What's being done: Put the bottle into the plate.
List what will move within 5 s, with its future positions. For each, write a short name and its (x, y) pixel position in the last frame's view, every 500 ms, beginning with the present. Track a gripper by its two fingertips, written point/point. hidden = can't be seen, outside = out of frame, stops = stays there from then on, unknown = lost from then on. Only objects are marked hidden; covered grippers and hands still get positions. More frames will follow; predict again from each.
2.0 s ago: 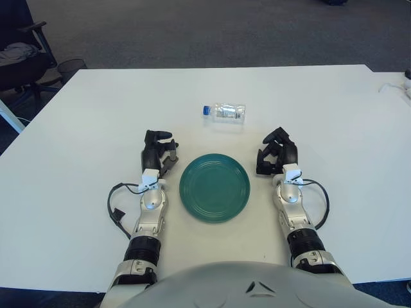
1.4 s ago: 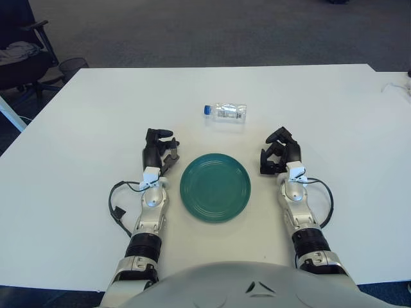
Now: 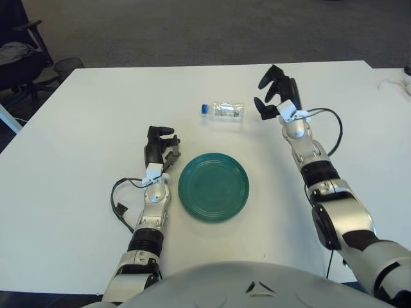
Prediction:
right gripper: (255, 98)/(259, 88) (229, 97)/(232, 87) (222, 99)/(224, 90) (221, 100)/(224, 90) (227, 87)/(232, 77) (223, 87)/(231, 74) (219, 103)/(223, 68) (219, 113)/(219, 74) (219, 117)/(218, 79) (220, 119)/(218, 83) (221, 126)/(221, 88)

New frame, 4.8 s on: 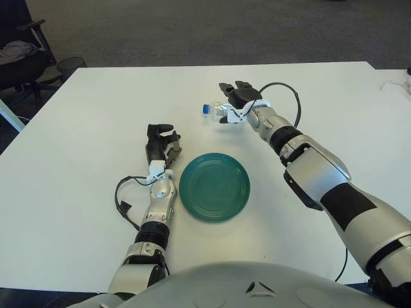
clear plastic bottle with blue cap: (225, 111) (225, 111) (225, 111) (225, 111) (225, 112) (224, 115) (223, 119) (224, 125) (228, 136) (231, 140) (230, 139)
right gripper: (220, 121)/(220, 84) (223, 133)/(222, 94) (223, 135)/(223, 97) (223, 138)/(223, 99) (224, 139)/(223, 99) (226, 140)/(222, 101) (231, 144)/(219, 105) (238, 150)/(218, 112) (244, 156)/(220, 122) (246, 158)/(222, 126) (243, 156)/(221, 124)

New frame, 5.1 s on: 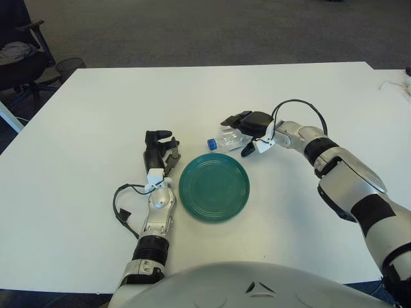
clear plastic bottle with blue cap: (229, 139) (226, 139) (223, 138) (223, 138) (223, 140) (228, 138) (227, 129) (224, 119) (221, 108) (218, 147) (222, 174)
right gripper: (242, 155)/(221, 124) (237, 153)/(220, 125) (232, 151)/(221, 128) (231, 151)/(223, 129) (232, 150)/(224, 130) (236, 149)/(229, 129) (232, 142)/(227, 119) (226, 134)/(223, 106) (220, 126)/(219, 93) (225, 162)/(211, 132) (232, 184)/(213, 159)

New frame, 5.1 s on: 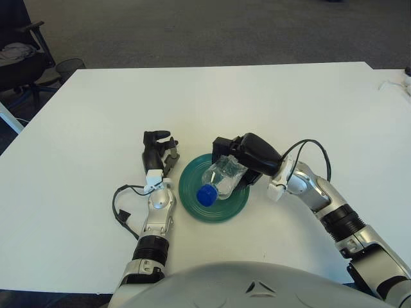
clear plastic bottle with blue cap: (223, 178) (225, 176) (226, 177) (223, 183) (219, 187) (215, 188) (213, 187) (212, 183) (206, 181) (196, 184) (196, 185)
left gripper: (171, 137)/(170, 133) (172, 137)/(171, 133) (173, 136)/(171, 132) (173, 136)/(171, 132) (173, 136)/(171, 132) (172, 136)/(171, 132) (172, 135)/(171, 131) (174, 133)/(172, 129) (177, 129)/(175, 125) (177, 126)/(175, 121) (177, 125)/(175, 121)
right gripper: (234, 187)/(214, 164) (236, 187)/(217, 163) (237, 187)/(218, 164) (236, 192)/(215, 169) (232, 193)/(210, 173) (230, 191)/(206, 173) (228, 190)/(204, 172) (226, 189)/(203, 167) (222, 189)/(198, 156) (221, 185)/(191, 139) (221, 185)/(190, 135)

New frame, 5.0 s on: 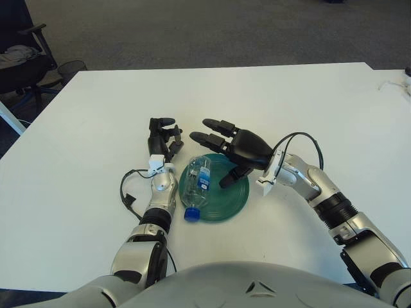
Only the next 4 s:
left gripper: (177, 125)/(175, 121) (177, 128)/(175, 124) (176, 132)/(174, 128) (175, 136)/(173, 131) (175, 138)/(173, 133) stops
right gripper: (221, 185)/(190, 135) (223, 167)/(201, 110) (244, 148)/(230, 104) (264, 130)/(258, 98) (273, 127)/(267, 110) (271, 133)/(263, 129) (261, 139)/(260, 133) (259, 139)/(260, 134) (262, 140)/(263, 137)

